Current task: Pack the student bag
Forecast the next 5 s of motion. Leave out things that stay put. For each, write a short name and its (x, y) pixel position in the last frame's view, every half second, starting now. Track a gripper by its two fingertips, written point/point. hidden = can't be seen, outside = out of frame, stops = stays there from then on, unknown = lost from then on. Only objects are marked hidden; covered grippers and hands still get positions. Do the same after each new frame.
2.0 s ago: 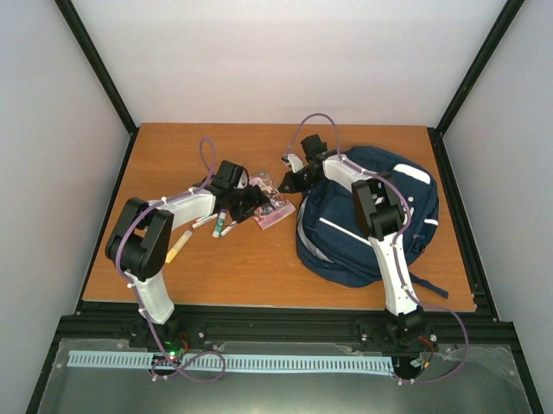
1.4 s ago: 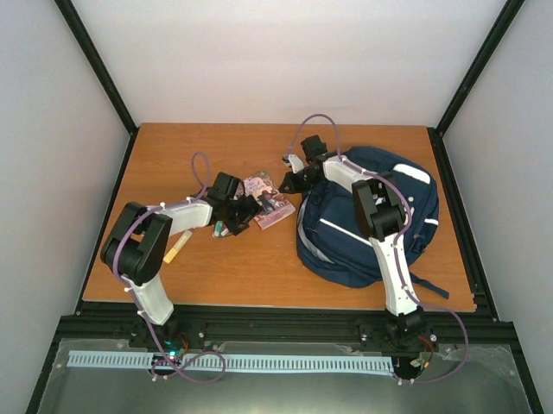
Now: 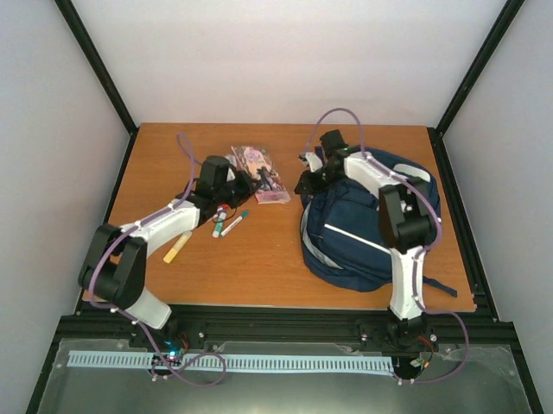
pink illustrated book: (261, 175) (265, 177) (280, 193) (288, 210) (288, 214) (288, 219) (299, 229) (324, 245) (349, 256) (375, 242) (368, 229)
left gripper: (261, 182)/(257, 189) (262, 188)/(258, 192) (272, 203)/(267, 206) (278, 221)/(274, 223) (278, 224)/(274, 226) (279, 228)/(275, 230) (289, 236)/(285, 239) (313, 250)/(309, 252) (337, 259)/(333, 261) (362, 245)/(358, 247) (355, 229)/(351, 232)
right gripper: (295, 191)/(299, 194) (327, 226)/(333, 232) (352, 263)/(358, 268) (357, 275)/(363, 279) (357, 275)/(363, 278) (358, 273)/(364, 276) (363, 254)/(369, 258) (369, 220)/(374, 225) (373, 192)/(379, 197) (377, 194)/(382, 199) (377, 195)/(382, 200)

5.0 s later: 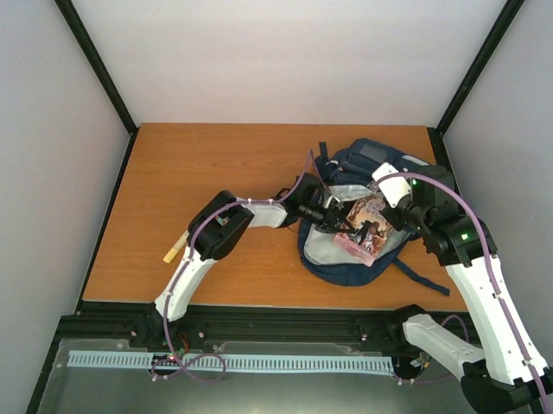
pink illustrated book: (368, 229) (368, 228) (367, 227) (368, 228) (371, 225) (375, 201) hidden hidden hidden hidden hidden
left gripper: (355, 229)/(351, 232) (355, 223)/(348, 228) (353, 222)/(344, 228) (349, 238)/(346, 241) (352, 236)/(348, 240) (347, 210)/(342, 215) (336, 220)/(331, 224) (324, 230)/(320, 234) (309, 232)/(305, 236) (300, 210)/(297, 215) (301, 216)/(298, 221)
right gripper: (377, 195)/(382, 200) (375, 211)/(380, 216) (373, 221)/(378, 226) (372, 215)/(377, 220) (372, 213)/(377, 218) (372, 216)/(378, 222) (369, 230)/(374, 235) (365, 244)/(370, 250) (365, 255)/(370, 260) (388, 238)/(394, 244) (405, 230)/(410, 237)

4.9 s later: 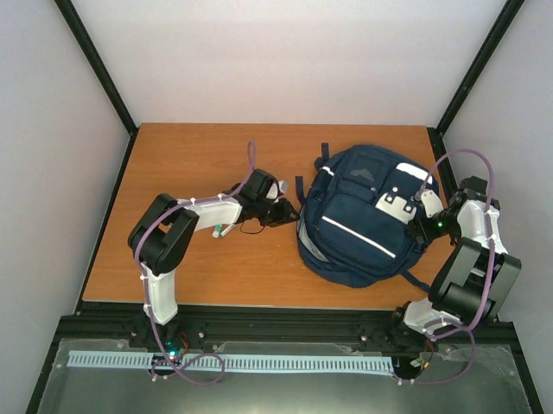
navy blue backpack: (367, 215) (365, 212) (361, 209) stops
left gripper: (300, 215)/(297, 219) (304, 227)/(301, 232) (305, 241)/(301, 246) (297, 240)/(294, 245) (301, 227)/(297, 232) (304, 210)/(301, 215) (303, 203)/(301, 208) (302, 206)/(300, 211) (303, 215)/(301, 219) (306, 224)/(304, 227) (308, 227)/(305, 231)
right gripper: (406, 231)/(411, 238) (400, 218)/(405, 225) (399, 196)/(403, 204) (391, 190)/(395, 198) (360, 224)/(365, 230) (330, 231)/(336, 236) (311, 221)/(316, 226) stops

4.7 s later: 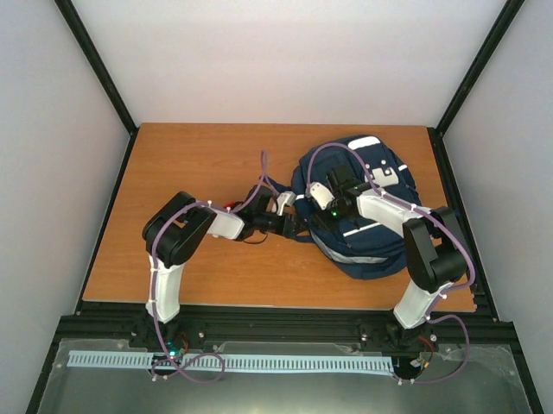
navy blue backpack: (358, 206) (358, 206) (357, 206) (356, 207) (356, 207) (355, 207) (354, 206) (352, 205) (349, 205) (348, 201) (356, 191)
left gripper: (308, 227)/(306, 230) (307, 227)/(305, 231) (307, 230)/(305, 234) (313, 242)/(310, 247) (325, 254)/(322, 259) (320, 246)/(318, 250) (308, 227)/(306, 231) (303, 219)/(301, 224) (301, 231)/(299, 236) (317, 245)/(314, 250) (350, 254)/(347, 259)
right gripper: (310, 218)/(314, 223) (311, 217)/(315, 221) (309, 214)/(313, 218) (298, 206)/(302, 210) (299, 198)/(304, 202) (332, 208)/(336, 213) (361, 241)/(366, 245) (350, 269)/(355, 274) (336, 264)/(341, 269) (333, 254)/(338, 258) (368, 243)/(373, 247)

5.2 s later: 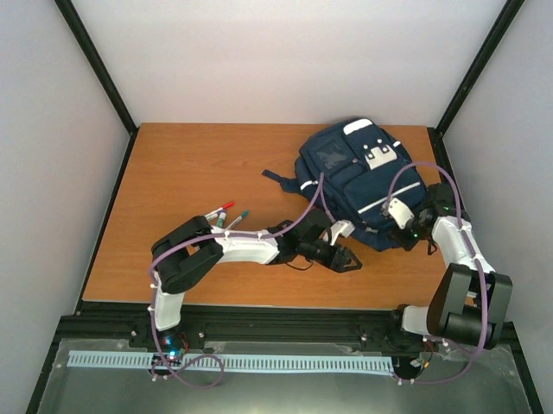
navy blue backpack: (362, 185) (363, 185) (363, 185) (363, 185) (345, 181) (339, 182) (338, 182) (338, 183) (338, 184) stops
left gripper: (362, 264)/(358, 268) (347, 229)/(344, 234) (330, 210)/(327, 217) (329, 208)/(326, 215) (325, 219)/(322, 226) (327, 223)/(324, 229) (327, 223)/(324, 229) (326, 222)/(323, 228) (325, 222)/(322, 229) stops
right gripper: (389, 235)/(394, 241) (388, 238)/(393, 243) (377, 245)/(382, 250) (374, 243)/(379, 248) (373, 230)/(379, 235) (388, 222)/(393, 227) (367, 227)/(372, 232) (358, 226)/(363, 231) (363, 233)/(368, 238) (365, 234)/(370, 239) (373, 241)/(378, 246)

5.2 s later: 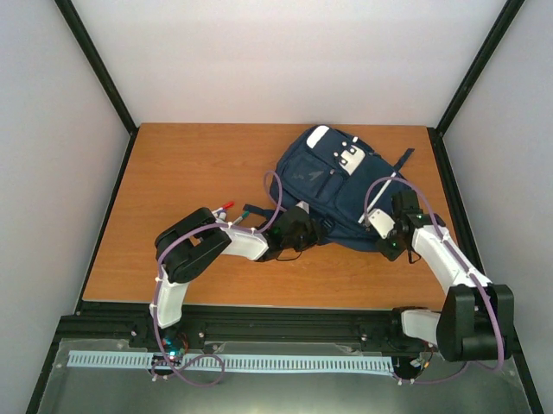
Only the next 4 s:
right gripper: (377, 244)/(382, 249) (379, 247)/(384, 252) (379, 247)/(384, 252) (377, 250)/(382, 255) (375, 253)/(379, 259) (366, 253)/(370, 260) (365, 249)/(370, 255) (369, 246)/(374, 252) (377, 246)/(381, 252)

